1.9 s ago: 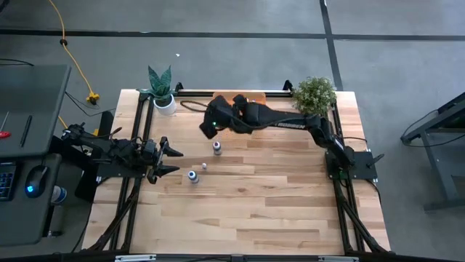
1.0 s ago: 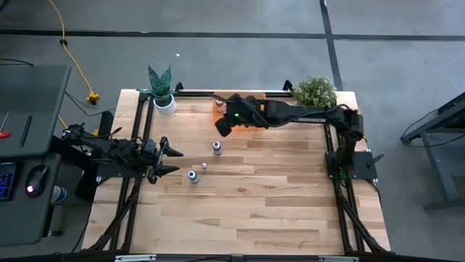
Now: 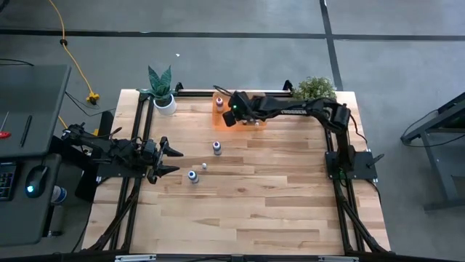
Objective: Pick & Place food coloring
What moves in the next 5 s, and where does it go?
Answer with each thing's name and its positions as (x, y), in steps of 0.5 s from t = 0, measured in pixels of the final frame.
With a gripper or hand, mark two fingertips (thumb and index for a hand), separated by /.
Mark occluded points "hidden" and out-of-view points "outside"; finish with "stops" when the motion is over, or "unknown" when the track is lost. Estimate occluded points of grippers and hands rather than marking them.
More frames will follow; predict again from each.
robot's right gripper: (236, 113)/(238, 112) (237, 114)/(239, 114) (239, 116)/(241, 115) (239, 119)/(241, 118) (239, 120)/(241, 119) (237, 120)/(243, 119) (236, 119)/(241, 117) (224, 112)/(229, 109) (212, 117)/(214, 111) (231, 153)/(231, 146) (227, 175)/(226, 168)

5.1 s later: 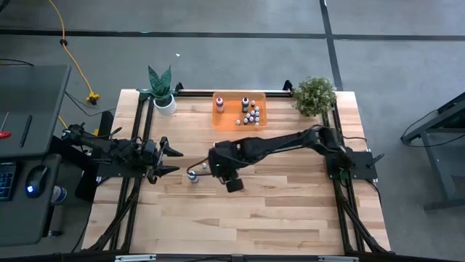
robot's right gripper: (223, 175)/(221, 169) (206, 172)/(204, 166) (206, 168)/(206, 162) (204, 168)/(204, 162) (203, 169)/(203, 163) (205, 169)/(205, 163) (205, 171)/(205, 165) (206, 170)/(205, 164) (206, 166)/(206, 160) (204, 168)/(205, 159) (204, 164)/(205, 155)

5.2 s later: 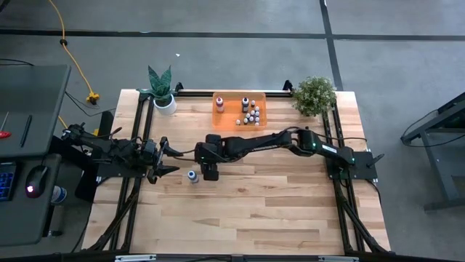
robot's right gripper: (204, 165)/(205, 156) (203, 165)/(204, 157) (204, 165)/(204, 159) (204, 164)/(205, 162) (205, 161)/(205, 160) (205, 161)/(205, 161) (207, 164)/(207, 164) (208, 155)/(208, 155) (215, 119)/(216, 119) (225, 114)/(225, 114) (229, 112)/(230, 111)

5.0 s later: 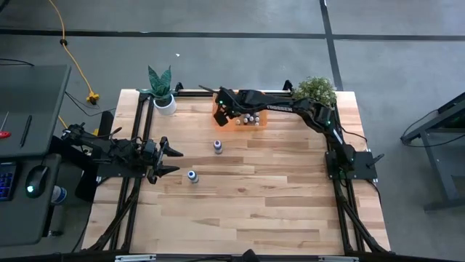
robot's right gripper: (229, 112)/(230, 111) (234, 108)/(234, 108) (235, 108)/(235, 108) (238, 112)/(238, 111) (237, 113)/(239, 112) (235, 114)/(239, 112) (233, 113)/(237, 111) (232, 100)/(236, 97) (227, 102)/(230, 98) (228, 126)/(230, 121) (222, 137)/(222, 125)

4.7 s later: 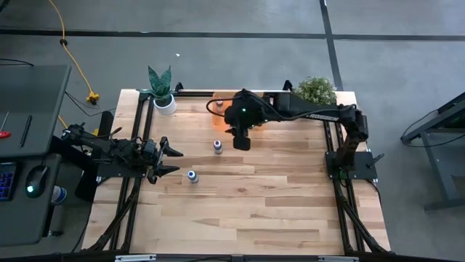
large purple food coloring bottle: (218, 147) (218, 147) (218, 147) hidden hidden hidden (214, 145) (211, 144) (211, 140) (213, 135) (217, 124)
robot's right gripper: (227, 132)/(227, 125) (221, 144)/(220, 132) (216, 148)/(216, 137) (216, 149)/(217, 139) (216, 148)/(217, 140) (216, 147)/(217, 142) (213, 145)/(214, 140) (210, 143)/(209, 138) (212, 141)/(210, 135) (216, 135)/(214, 129) (220, 117)/(219, 111)

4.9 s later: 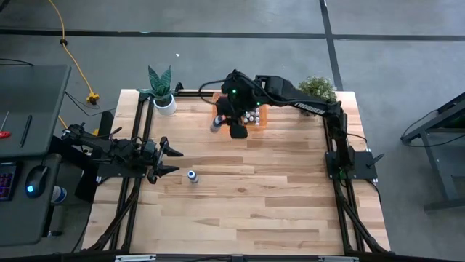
large purple food coloring bottle: (217, 124) hidden hidden (232, 101) (232, 103) (232, 103) (232, 103) (232, 103) hidden hidden (232, 103)
hand on the left: outside outside (238, 257)/(241, 250) (229, 251)/(230, 239) (227, 251)/(226, 236) (226, 254)/(225, 239) (226, 256)/(225, 242) outside outside outside outside
robot's right gripper: (219, 125)/(217, 119) (226, 92)/(228, 87) (231, 86)/(235, 83) (231, 97)/(234, 94) (230, 100)/(233, 98) (229, 102)/(234, 98) (233, 94)/(239, 89) (213, 90)/(217, 83) (202, 115)/(202, 106) (205, 147)/(204, 138) (205, 175)/(203, 167)

